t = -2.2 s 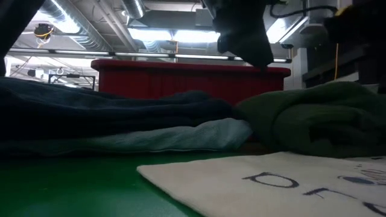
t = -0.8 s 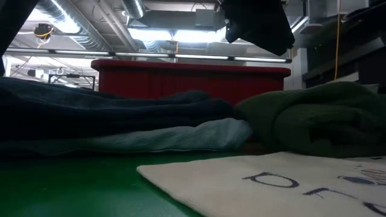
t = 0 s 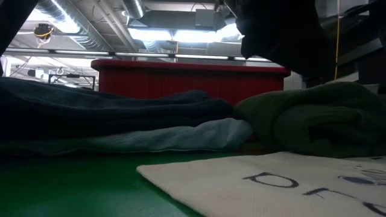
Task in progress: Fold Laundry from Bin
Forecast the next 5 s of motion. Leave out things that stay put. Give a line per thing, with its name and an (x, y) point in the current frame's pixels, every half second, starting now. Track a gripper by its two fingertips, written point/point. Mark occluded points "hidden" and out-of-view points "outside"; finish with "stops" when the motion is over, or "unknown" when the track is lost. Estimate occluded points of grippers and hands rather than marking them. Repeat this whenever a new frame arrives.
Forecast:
left gripper: (314, 78)/(332, 66) (288, 159)/(298, 152) (283, 131)/(295, 122) (283, 92)/(298, 82) (280, 98)/(296, 90) (277, 93)/(291, 85) (273, 83)/(283, 75) (274, 113)/(287, 106) (258, 97)/(268, 89) (234, 86)/(243, 78) (158, 90)/(164, 89)
right gripper: outside outside outside outside outside outside outside (363, 112)/(374, 110) (360, 106)/(370, 104) (362, 99)/(372, 98) outside

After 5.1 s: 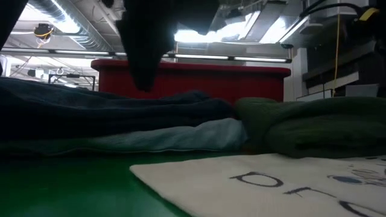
folded olive green garment: (318, 126) (318, 126) (318, 126) (318, 126) (318, 126) (317, 124) (314, 121) (315, 121) stops
cream printed tote bag: (287, 184) (287, 184) (287, 184) (287, 184) (287, 184) (272, 183) (247, 181) stops
left gripper: (142, 90)/(148, 91) (131, 77)/(139, 75) (145, 80)/(150, 75) (185, 69)/(193, 57) (187, 66)/(193, 51) (196, 68)/(205, 50) (213, 72)/(228, 51) (222, 134)/(238, 118) (243, 125)/(252, 104) (243, 114)/(255, 94) (239, 112)/(250, 95)

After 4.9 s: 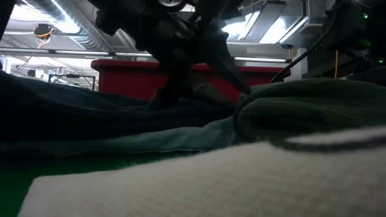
folded olive green garment: (316, 118) (317, 120) (317, 122) (316, 118) (314, 109) (313, 100) (313, 92) (314, 87) (314, 86) (305, 79) (285, 62)
cream printed tote bag: (247, 181) (247, 181) (247, 181) (246, 179) (244, 175) (246, 173) (266, 178) (277, 181) stops
left gripper: (239, 110)/(250, 93) (239, 121)/(251, 103) (240, 131)/(253, 113) (242, 124)/(252, 108) (244, 103)/(251, 93) (246, 85)/(249, 78) (244, 73)/(247, 67) (242, 66)/(247, 59) (242, 64)/(247, 58) (237, 54)/(242, 48) (225, 28)/(228, 22)
right gripper: (353, 125)/(350, 113) (353, 125)/(350, 115) (353, 124)/(351, 117) (351, 118)/(349, 112) (347, 107)/(345, 101) (343, 97)/(342, 91) (342, 87)/(340, 81) (341, 81)/(339, 75) (341, 80)/(339, 74) (335, 74)/(334, 68) (322, 58)/(320, 52)

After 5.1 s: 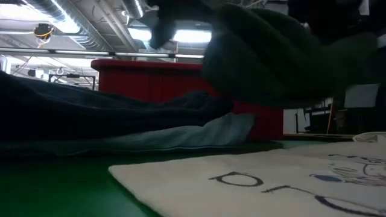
folded olive green garment: (280, 59) (211, 52) (141, 54) (100, 65) (103, 70) (103, 70) (103, 71) (103, 71) (102, 71) stops
left gripper: (222, 23)/(226, 17) (149, 12)/(153, 7) (106, 6)/(110, 1) outside outside outside outside outside outside outside (39, 35)/(54, 29)
right gripper: (320, 55)/(318, 49) (257, 53)/(256, 47) (213, 63)/(211, 57) (201, 83)/(199, 75) (198, 86)/(197, 74) (202, 88)/(200, 71) (208, 83)/(210, 68) (197, 53)/(195, 35) (188, 44)/(186, 26) (180, 41)/(178, 22) (173, 37)/(169, 18)

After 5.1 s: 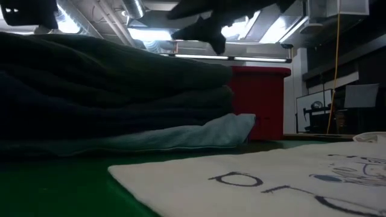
folded olive green garment: (101, 74) (101, 74) (101, 74) (101, 74) (101, 76) (101, 75) (101, 75) (101, 75) (101, 77) (101, 81) (100, 84)
left gripper: (39, 35)/(54, 29) (27, 24)/(42, 20) (22, 32)/(37, 27) (13, 37)/(29, 32) (5, 48)/(21, 43) outside outside outside outside outside outside
right gripper: (171, 37)/(168, 17) (169, 31)/(166, 12) (144, 23)/(142, 3) (102, 41)/(77, 23) (96, 57)/(85, 39) (80, 42)/(74, 23) (59, 19)/(53, 0) outside (12, 45)/(0, 29) (15, 68)/(0, 51) (39, 84)/(15, 66)

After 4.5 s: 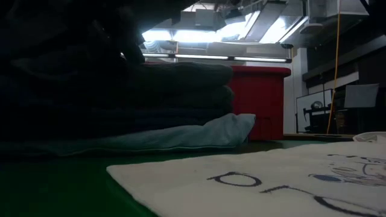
folded olive green garment: (101, 81) (100, 84) (100, 76) (101, 82) (101, 88) (101, 89) (103, 87) (104, 85) (105, 83) (105, 83) (105, 88)
left gripper: outside outside outside outside outside outside outside outside (35, 52)/(42, 51) (52, 38)/(58, 36) (50, 65)/(58, 63)
right gripper: (15, 68)/(0, 51) (39, 84)/(15, 66) (21, 27)/(3, 13) (25, 60)/(5, 44) (24, 87)/(5, 69) (18, 87)/(3, 69) (9, 71)/(1, 51) (3, 60)/(0, 39) outside (160, 27)/(166, 25) (202, 87)/(210, 87)

